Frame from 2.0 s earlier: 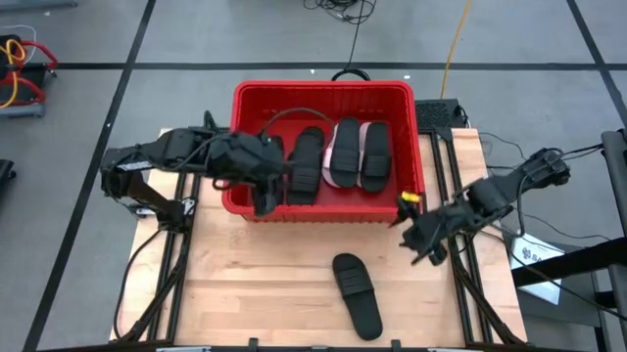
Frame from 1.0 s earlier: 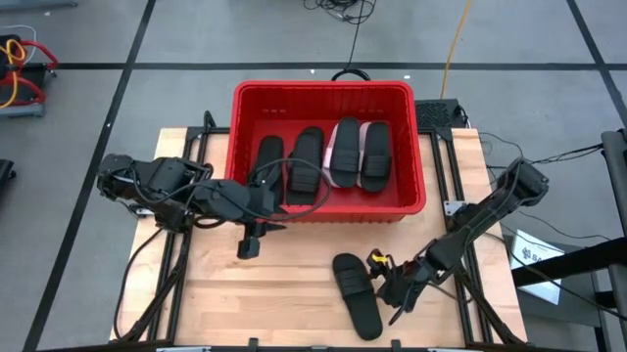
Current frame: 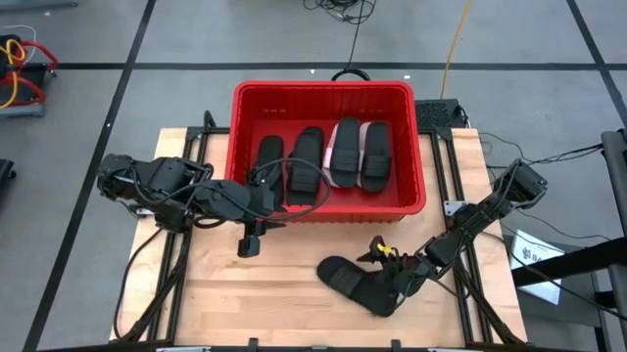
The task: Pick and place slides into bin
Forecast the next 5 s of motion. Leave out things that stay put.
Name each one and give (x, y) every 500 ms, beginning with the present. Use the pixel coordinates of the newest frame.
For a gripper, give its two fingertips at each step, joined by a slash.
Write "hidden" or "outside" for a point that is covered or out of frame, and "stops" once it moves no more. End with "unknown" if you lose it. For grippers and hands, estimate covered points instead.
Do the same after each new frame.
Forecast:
black slide sandal: (357, 286) (354, 282) (351, 279) (343, 283) (349, 264) (352, 259) stops
robot's left gripper: (286, 213)/(285, 226) (286, 213)/(285, 226) (286, 213)/(285, 226) (286, 214)/(285, 226) (281, 229)/(280, 240) (306, 241)/(302, 252) (311, 246)/(307, 257) (311, 243)/(306, 254) (309, 243)/(305, 253) (315, 243)/(311, 253) (314, 246)/(312, 250)
robot's right gripper: (363, 275)/(357, 261) (356, 275)/(352, 260) (346, 276)/(342, 262) (341, 268)/(340, 267) (349, 249)/(349, 249) (356, 240)/(356, 240) stops

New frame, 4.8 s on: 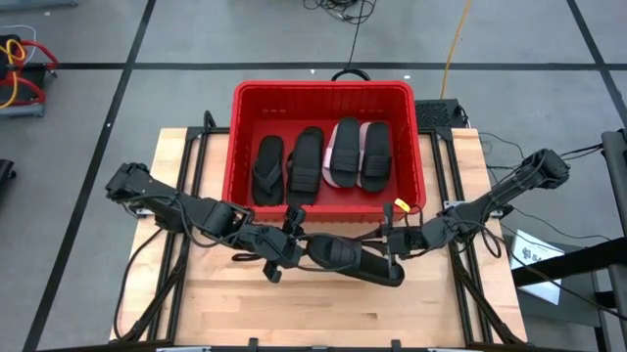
black slide sandal: (355, 260) (356, 263) (353, 262) (343, 254) (323, 220) (293, 157) (270, 128) (269, 152) (271, 167) stops
robot's left gripper: (316, 241)/(311, 251) (313, 250)/(312, 252) (313, 250)/(312, 252) (306, 246)/(305, 247) (290, 235)/(289, 236) (262, 169)/(263, 170) (249, 149)/(250, 150) (256, 161)/(257, 162) (256, 175)/(257, 176) (261, 188)/(264, 195) (261, 190)/(264, 198)
robot's right gripper: (356, 240)/(356, 240) (356, 241)/(356, 240) (356, 244)/(355, 236) (362, 256)/(360, 244) (380, 249)/(377, 236) (385, 244)/(383, 231) stops

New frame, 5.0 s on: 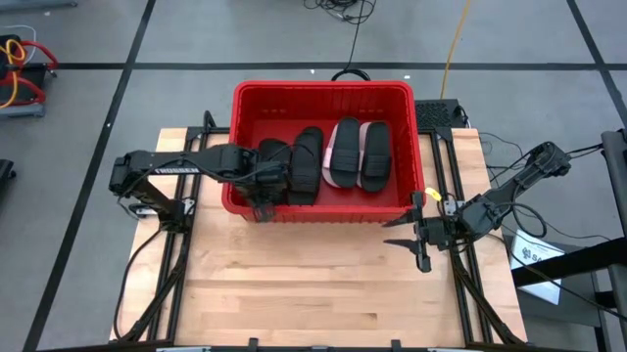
robot's left gripper: (261, 192)/(264, 200) (281, 155)/(285, 162) (277, 148)/(281, 155) (269, 139)/(274, 145) (271, 142)/(276, 148) (270, 136)/(275, 142) (271, 138)/(276, 143) (266, 137)/(271, 143) (262, 127)/(268, 132) (248, 132)/(249, 133) (244, 171)/(244, 171)
robot's right gripper: (385, 241)/(383, 228) (387, 224)/(387, 213) (387, 224)/(387, 212) (387, 219)/(388, 208) (387, 220)/(388, 208) (387, 217)/(388, 206) (387, 217)/(388, 206) (387, 217)/(388, 206) (390, 210)/(392, 200) (403, 216)/(403, 216) (427, 258)/(427, 258)

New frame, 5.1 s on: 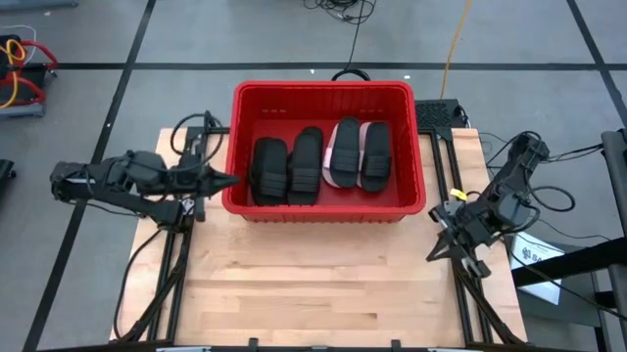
robot's left gripper: (241, 179)/(241, 179) (229, 192)/(229, 192) (224, 203)/(224, 203) (230, 220)/(230, 221) (234, 239)/(234, 239) (229, 247)/(229, 247) stops
robot's right gripper: (430, 261)/(430, 261) (450, 268)/(450, 268) (450, 269)/(450, 269) (454, 277)/(454, 277) (456, 290)/(456, 290) (449, 289)/(449, 289) stops

